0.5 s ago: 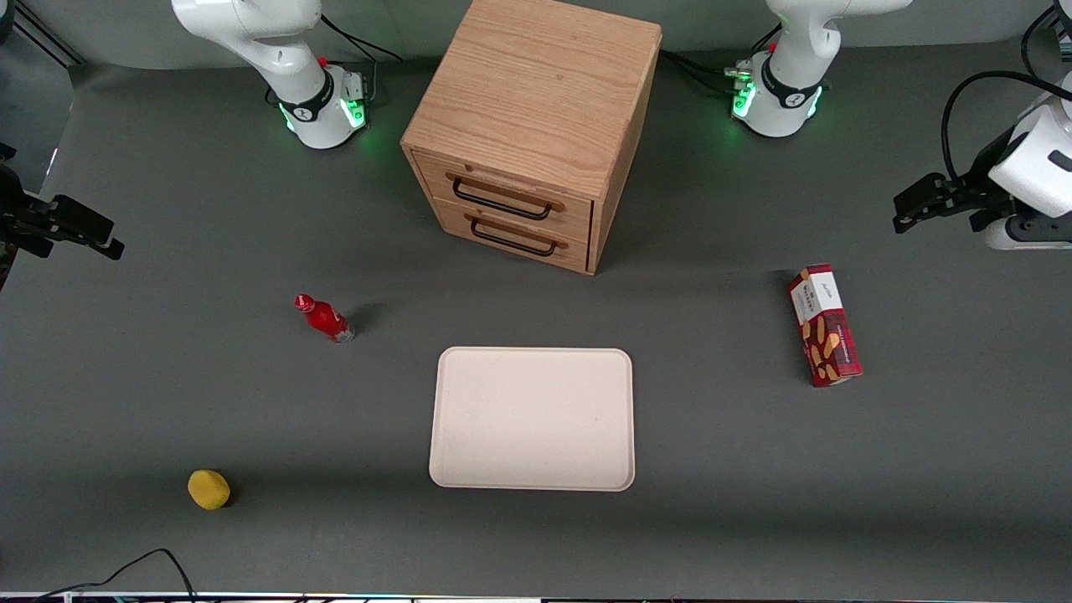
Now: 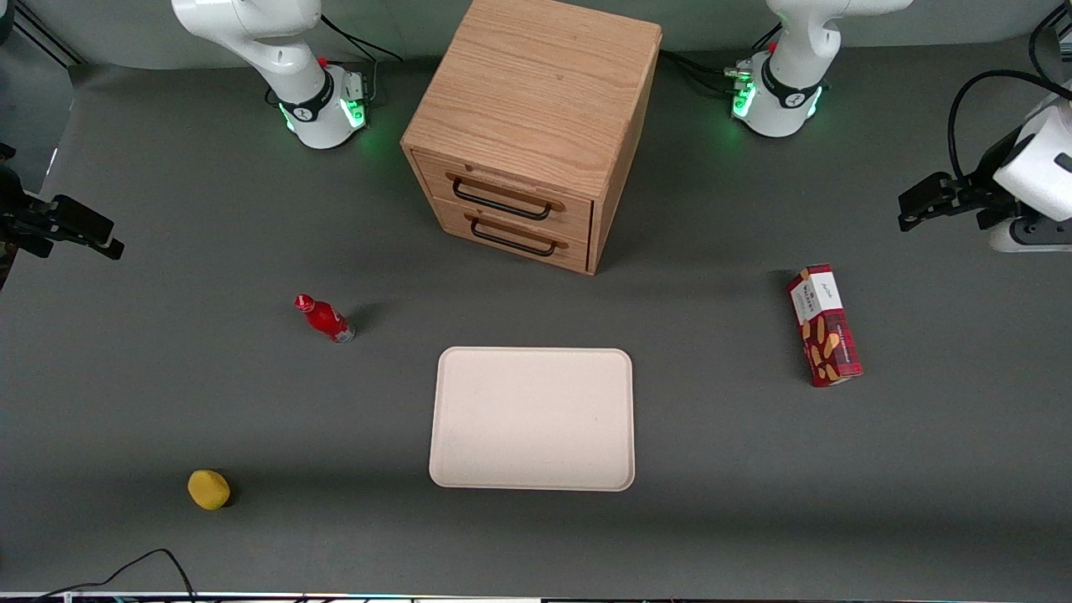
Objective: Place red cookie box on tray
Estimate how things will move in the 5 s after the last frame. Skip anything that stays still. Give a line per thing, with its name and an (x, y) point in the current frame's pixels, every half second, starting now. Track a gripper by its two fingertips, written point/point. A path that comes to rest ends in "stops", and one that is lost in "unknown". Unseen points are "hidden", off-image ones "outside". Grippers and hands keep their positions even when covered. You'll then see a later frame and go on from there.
red cookie box: (826, 325) (826, 325) (826, 325) (826, 325) (826, 325) (827, 322) (831, 315) (856, 279) (888, 227) (741, 244) (679, 299)
gripper: (904, 226)/(977, 224) (904, 233)/(975, 230) (882, 278)/(944, 274) (845, 314)/(898, 310) (821, 335)/(869, 331) (813, 338)/(853, 335) (824, 338)/(837, 337) (859, 296)/(870, 295) (892, 248)/(907, 246) (739, 268)/(752, 264) (612, 340)/(623, 336)

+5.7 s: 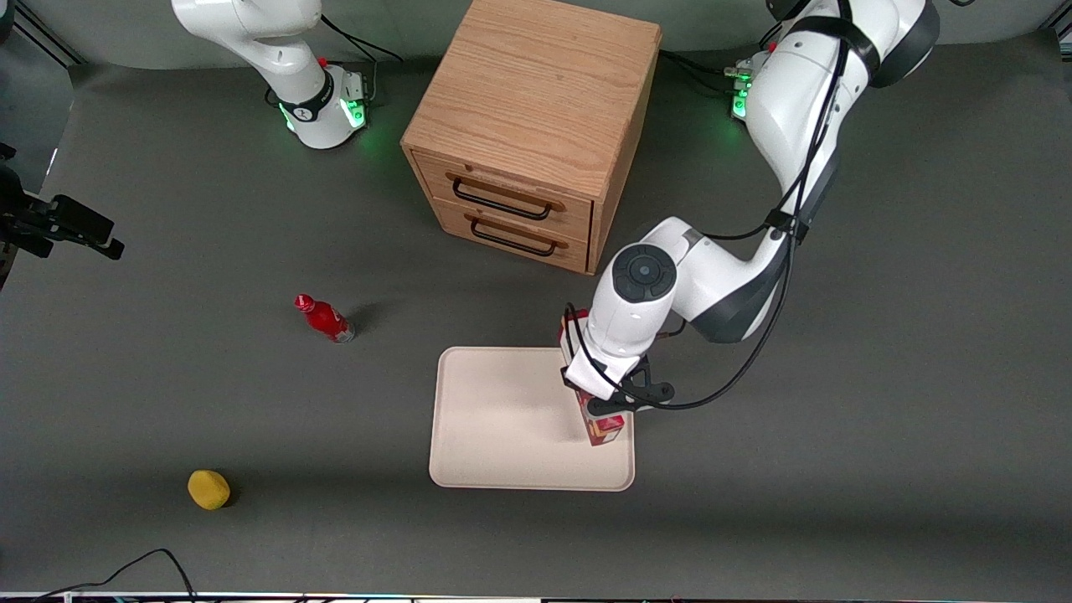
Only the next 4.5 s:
red cookie box: (593, 379) (602, 393) (611, 407) (606, 404) stops
gripper: (589, 390)/(600, 388) (601, 408)/(612, 406) (608, 421)/(619, 419) (605, 419)/(615, 417) (588, 418)/(620, 413) (595, 410)/(644, 402) (656, 355)/(715, 353) (768, 293)/(834, 294) (909, 240)/(978, 242) (931, 236)/(1001, 238)

